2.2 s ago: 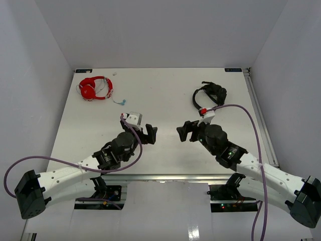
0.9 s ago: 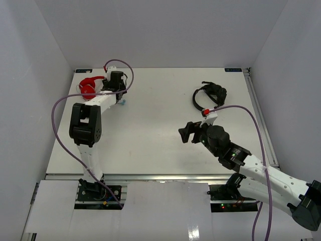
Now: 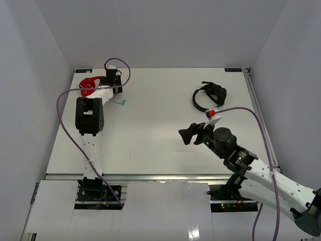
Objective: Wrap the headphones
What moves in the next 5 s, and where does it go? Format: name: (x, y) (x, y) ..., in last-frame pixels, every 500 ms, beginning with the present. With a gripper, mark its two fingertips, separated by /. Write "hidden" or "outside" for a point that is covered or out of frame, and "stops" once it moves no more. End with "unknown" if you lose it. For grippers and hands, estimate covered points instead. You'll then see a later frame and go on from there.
red headphones: (95, 88) (94, 92) (121, 113) (146, 130) (149, 129) (145, 124) stops
light blue earbud cable: (104, 93) (104, 94) (122, 113) (138, 127) (142, 127) stops
robot's left gripper: (105, 91)/(116, 90) (112, 92)/(113, 92) (146, 112)/(146, 112) (163, 120)/(163, 120) (164, 119)/(165, 119) (155, 113)/(169, 108) (150, 80)/(166, 83) (154, 98)/(164, 104) (152, 97)/(159, 103) (128, 92)/(141, 90) (127, 95)/(139, 92)
robot's right gripper: (179, 131)/(193, 126) (180, 130)/(193, 126) (181, 130)/(195, 126) (182, 129)/(196, 125) (182, 129)/(197, 125) (183, 128)/(198, 124) (183, 128)/(197, 124) (183, 128)/(197, 123) (181, 129)/(196, 124) (161, 122)/(173, 116) (154, 115)/(163, 109)

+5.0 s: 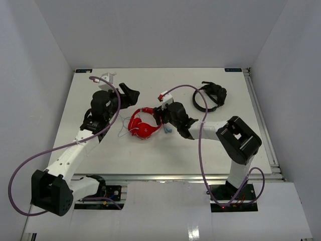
red headphones: (145, 124) (145, 124) (145, 124) (149, 125) (155, 128) (155, 128) (155, 128) (155, 128) (152, 128) (144, 132) (145, 137)
light blue earbud cable: (142, 126) (142, 126) (142, 125) (143, 118) (144, 106) (149, 94) (158, 92) (165, 101) (163, 101) (161, 103) (163, 104)
robot's left gripper: (127, 95)/(139, 92) (127, 96)/(139, 93) (128, 96)/(140, 94) (128, 96)/(140, 94) (123, 94)/(135, 91) (131, 111)/(143, 111) (163, 128)/(174, 135) (169, 129)/(180, 134) (169, 134)/(170, 134) (155, 145)/(155, 145) (146, 141)/(155, 146)
robot's right gripper: (154, 115)/(163, 109) (154, 114)/(162, 108) (158, 112)/(158, 112) (162, 94)/(162, 94) (150, 94)/(150, 94) (167, 55)/(167, 55) (187, 60)/(187, 60) (194, 65)/(194, 65) (194, 70)/(194, 70) (196, 78)/(196, 78) (202, 76)/(202, 76)

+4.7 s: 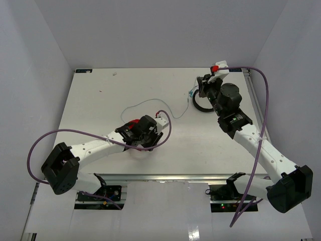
red headphones: (142, 135) (146, 138) (146, 138) (146, 138) (146, 138) (144, 129) (140, 118) (137, 117) stops
light blue earbud cable: (161, 104) (164, 104) (164, 105) (164, 105) (164, 105) (163, 105) (170, 104) (172, 107) stops
robot's left gripper: (151, 142)/(155, 146) (145, 139)/(153, 141) (148, 138)/(156, 135) (135, 156)/(140, 150) (134, 156)/(139, 149) (135, 146)/(136, 145) (125, 122)/(127, 122) (113, 122)/(128, 120) (124, 119)/(138, 110) (140, 132)/(146, 122) (142, 135)/(144, 124)
robot's right gripper: (198, 78)/(198, 78) (201, 76)/(201, 76) (201, 79)/(201, 79) (202, 80)/(202, 80) (202, 82)/(202, 82) (201, 84)/(201, 84) (217, 100)/(217, 100) (226, 109)/(226, 109) stops

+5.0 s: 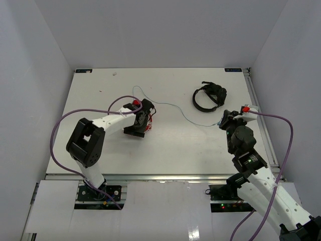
red headphones: (136, 117) (137, 117) (149, 116) (136, 116) (147, 118) (148, 110) (147, 100) (146, 90) (144, 84) stops
light blue earbud cable: (173, 107) (173, 107) (182, 109) (180, 120) (184, 123) (184, 125) (182, 126) (179, 128) stops
robot's left gripper: (142, 135)/(144, 124) (140, 138)/(143, 127) (141, 131)/(141, 131) (120, 125)/(120, 125) (126, 120)/(126, 120) (127, 112)/(127, 112) (125, 106)/(125, 106) (122, 90)/(122, 90) (120, 87)/(120, 87) stops
robot's right gripper: (225, 110)/(225, 110) (225, 110)/(225, 110) (223, 110)/(223, 110) (215, 115)/(216, 115) (199, 116)/(211, 115) (174, 136)/(178, 126) (168, 135)/(170, 125) (161, 122)/(164, 113) (159, 127)/(160, 120) (162, 125)/(165, 114) (161, 135)/(161, 123)

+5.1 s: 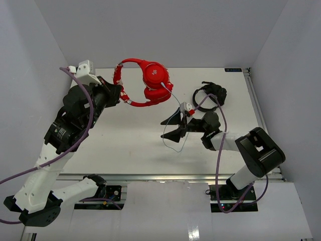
red headphones: (144, 83) (145, 83) (145, 83) (145, 82) (145, 81) (139, 80) (158, 113) (151, 131) (153, 136) (132, 98) (140, 96)
robot's left gripper: (120, 86)/(120, 86) (121, 86)/(121, 86) (120, 86)/(120, 86) (121, 83)/(121, 83) (121, 83)/(121, 83) (115, 82)/(115, 82) (136, 104)/(136, 104) (131, 124)/(131, 124) (135, 126)/(135, 126) (110, 98)/(110, 98) (120, 97)/(120, 97)
robot's right gripper: (160, 136)/(160, 124) (160, 141)/(158, 129) (164, 141)/(160, 127) (160, 144)/(156, 131) (154, 148)/(151, 137) (150, 141)/(150, 141) (157, 124)/(157, 124) (164, 99)/(164, 99) (164, 98)/(164, 98) (153, 119)/(153, 119) (140, 123)/(140, 123)

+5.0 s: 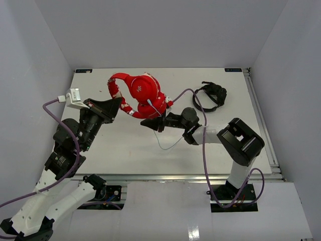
red headphones: (140, 96) (136, 95) (155, 118) (155, 130) (154, 139) (145, 129) (136, 108) (136, 95) (138, 85) (146, 86) (146, 91)
light blue earbud cable: (175, 132) (171, 132) (174, 134) (176, 128) (177, 122) (173, 121) (166, 125) (159, 122) (157, 117) (158, 115) (160, 116)
robot's left gripper: (120, 97)/(120, 97) (119, 96)/(119, 96) (142, 114)/(142, 114) (146, 133)/(146, 133) (135, 131)/(135, 131) (125, 125)/(125, 125) (118, 107)/(118, 107) (114, 99)/(114, 99) (118, 92)/(118, 92) (128, 92)/(128, 92) (128, 96)/(128, 96)
robot's right gripper: (140, 123)/(140, 123) (132, 130)/(132, 130) (133, 125)/(133, 125) (151, 101)/(151, 101) (155, 91)/(155, 91) (155, 96)/(155, 96) (139, 121)/(139, 121) (141, 133)/(141, 133) (142, 134)/(142, 134) (143, 133)/(143, 133) (148, 131)/(148, 131)

